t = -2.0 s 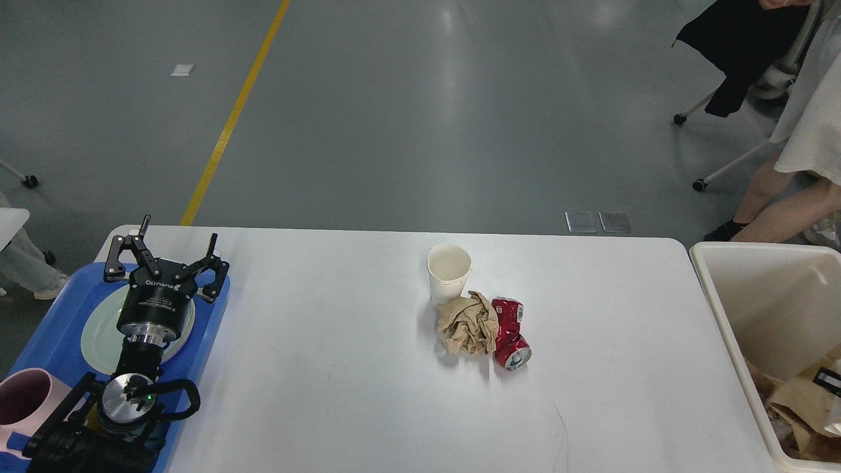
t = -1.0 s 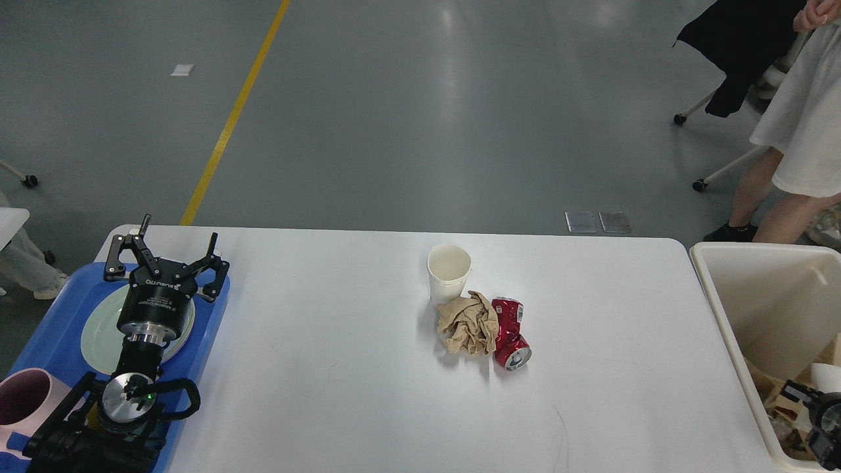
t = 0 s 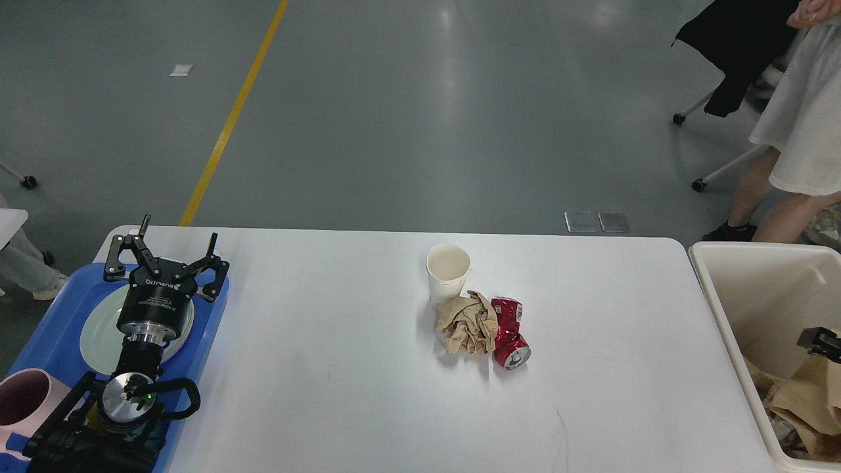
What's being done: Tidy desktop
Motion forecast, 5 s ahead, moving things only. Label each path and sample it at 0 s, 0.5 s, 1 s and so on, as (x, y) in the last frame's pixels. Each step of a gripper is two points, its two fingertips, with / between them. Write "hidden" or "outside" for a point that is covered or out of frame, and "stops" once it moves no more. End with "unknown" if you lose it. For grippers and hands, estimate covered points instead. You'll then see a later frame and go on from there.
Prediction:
white paper cup: (448, 273) (448, 273) (448, 273) (448, 273) (448, 273) (448, 273) (448, 273) (449, 274) (454, 279) (451, 279) (490, 247)
robot's right gripper: (824, 351)/outside (737, 310)/(815, 309) (633, 284)/(713, 275) (576, 253)/(646, 245) (460, 236)/(514, 229) (438, 245)/(487, 245) (454, 257)/(501, 264) (458, 268)/(494, 273) (474, 276)/(474, 276) (469, 277)/(469, 277) (494, 242)/(494, 242)

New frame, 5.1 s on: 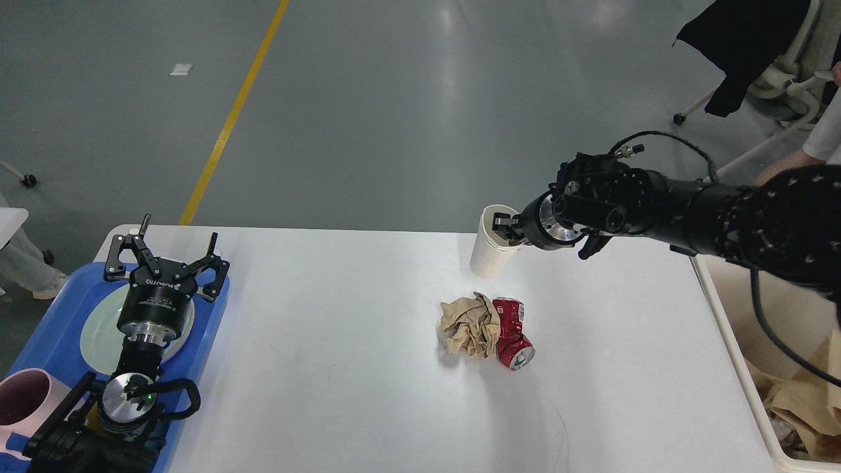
white paper cup: (495, 242) (635, 240) (716, 285) hidden (834, 388) (817, 417) (813, 405) (793, 399) (777, 392) hidden hidden
robot's right gripper: (505, 239)/(505, 239) (659, 230)/(659, 230) (747, 279)/(747, 279) outside outside outside (821, 398)/outside (821, 393)/outside outside (802, 322)/outside (654, 302)/(730, 303)

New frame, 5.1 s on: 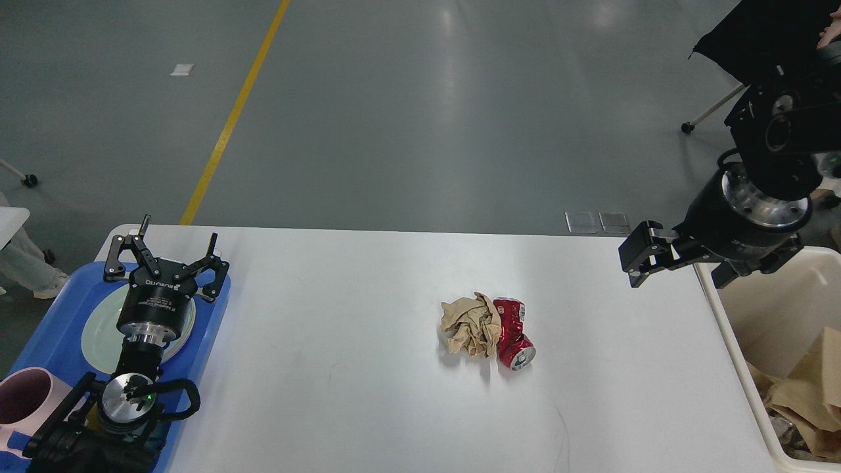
crumpled brown paper ball: (469, 326) (469, 326) (469, 326) (469, 326) (466, 326) (457, 329) (455, 330) (543, 314) (641, 296) (704, 285) hidden
robot's right gripper: (637, 285)/(714, 286) (546, 271)/(609, 270) (453, 296)/(505, 293) (449, 320)/(497, 313) (457, 322)/(494, 320) (465, 330)/(465, 330) (463, 332)/(463, 332) (509, 277)/(509, 277) (662, 289)/(662, 289) (790, 292)/(790, 292) outside

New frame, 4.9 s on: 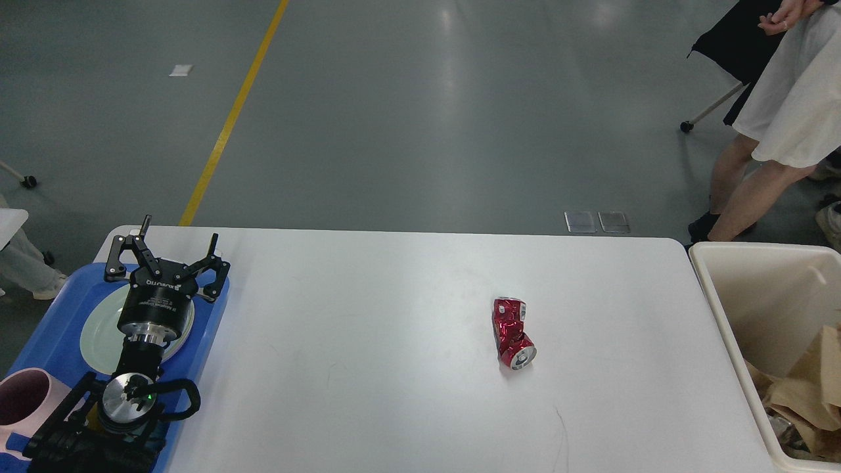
robot's right gripper: outside outside (825, 438)/(825, 438) (799, 402)/outside (798, 400)/outside outside (760, 288)/outside (614, 281)/(689, 271) (523, 286)/(584, 278) (500, 318)/(548, 306) (501, 328)/(549, 320)

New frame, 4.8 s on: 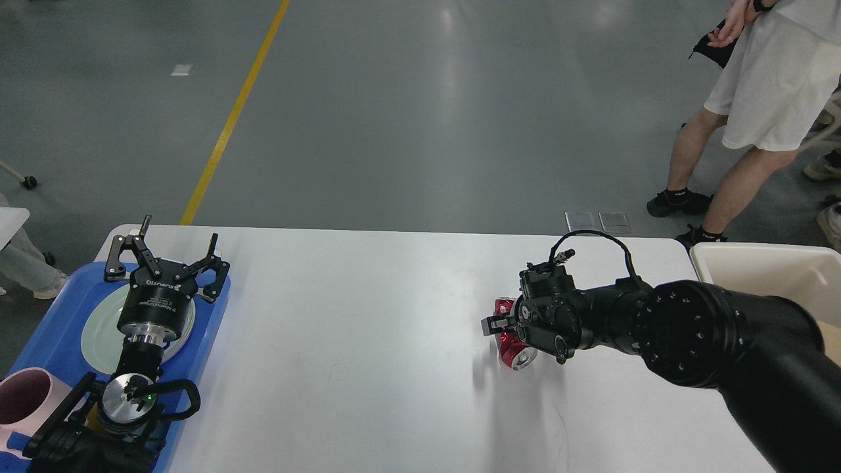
crushed red can: (513, 334) (518, 333) (515, 336) (519, 329) (608, 304) (714, 291) hidden (834, 417) (824, 414) (794, 423) hidden
robot's right gripper: (501, 325)/(549, 317) (517, 332)/(526, 331) (515, 340)/(515, 340) (520, 330)/(520, 330) (591, 304)/(591, 304) (672, 300)/(672, 300) outside outside (830, 417)/(833, 418) (808, 391)/outside (832, 333)/outside

